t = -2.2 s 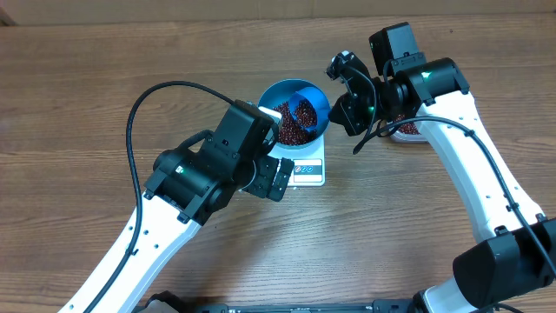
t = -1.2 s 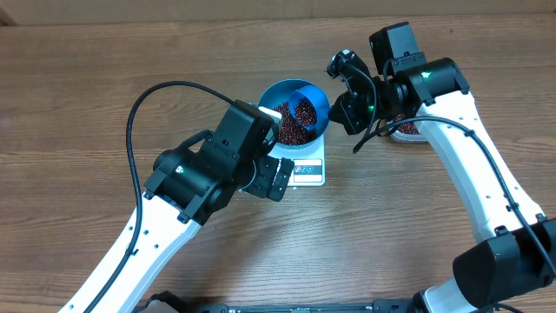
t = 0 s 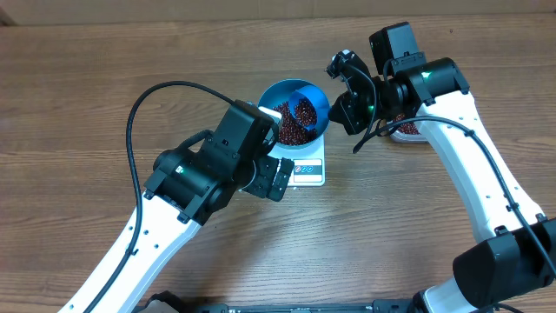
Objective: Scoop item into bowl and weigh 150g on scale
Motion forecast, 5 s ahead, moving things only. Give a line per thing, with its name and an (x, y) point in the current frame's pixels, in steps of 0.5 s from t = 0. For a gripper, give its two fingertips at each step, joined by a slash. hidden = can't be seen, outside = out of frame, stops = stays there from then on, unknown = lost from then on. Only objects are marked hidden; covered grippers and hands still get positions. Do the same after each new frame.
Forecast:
blue measuring scoop: (316, 109) (315, 109) (314, 109) (318, 106) (342, 91) (442, 94) hidden hidden hidden hidden (382, 187)
robot's right gripper: (333, 115)/(333, 115) (333, 115)/(333, 115) (333, 115)/(333, 115) (334, 114)/(334, 114) (365, 99)/(365, 99) (451, 105)/(451, 105) (453, 113)/(453, 113) (448, 115)/(448, 115) (425, 119)/(425, 119) (394, 148)/(394, 148) (400, 189)/(400, 190)

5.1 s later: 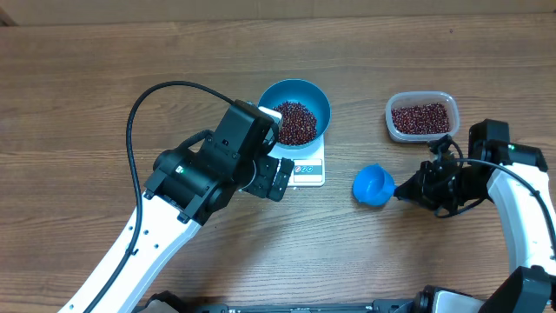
blue measuring scoop: (382, 187) (390, 193) (398, 199) (400, 199) (400, 199) (400, 199) (400, 198) (394, 197) stops
robot's right gripper: (398, 194)/(398, 195) (396, 190)/(420, 206) (423, 160)/(456, 178) (356, 197)/(387, 179) (351, 198)/(387, 175) (351, 198)/(387, 175) (353, 186)/(391, 161) (374, 175)/(419, 146) (371, 191)/(416, 168) (377, 185)/(423, 169) (379, 184)/(425, 169)

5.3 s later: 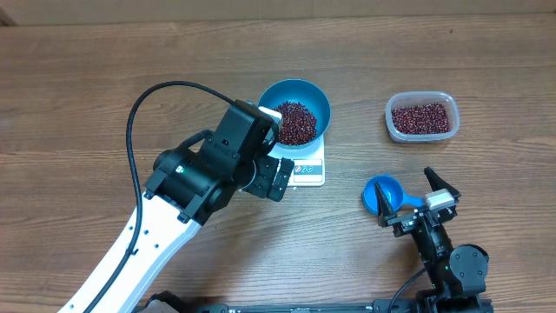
robot's left gripper: (238, 153)/(284, 171) (238, 153)/(284, 171) (237, 155)/(283, 173) (179, 176)/(229, 184) (160, 193)/(203, 189) (155, 180)/(192, 174) (157, 187)/(194, 178) stops

